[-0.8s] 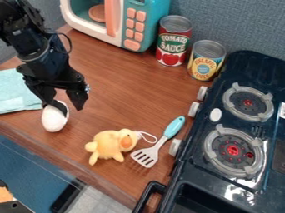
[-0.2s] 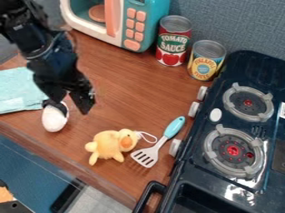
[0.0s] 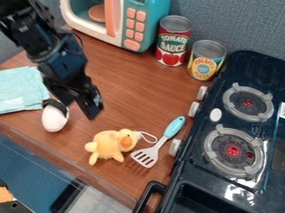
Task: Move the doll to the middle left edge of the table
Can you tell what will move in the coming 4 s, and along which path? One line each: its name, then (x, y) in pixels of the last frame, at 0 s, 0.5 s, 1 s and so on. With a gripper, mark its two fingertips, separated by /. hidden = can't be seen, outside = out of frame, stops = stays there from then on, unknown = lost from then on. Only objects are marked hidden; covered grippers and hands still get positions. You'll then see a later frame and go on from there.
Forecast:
yellow plush duck doll: (112, 145) (113, 145) (113, 143) (98, 107) (70, 50) (46, 53) (29, 56) (21, 58) (21, 56)
black robot gripper: (66, 105)/(91, 120) (85, 130)/(104, 145) (98, 144)/(110, 157) (79, 106)/(93, 118) (50, 52)/(68, 63) (29, 55)/(46, 63) (13, 60)/(31, 64) (7, 64)/(27, 65) (2, 60)/(29, 59)

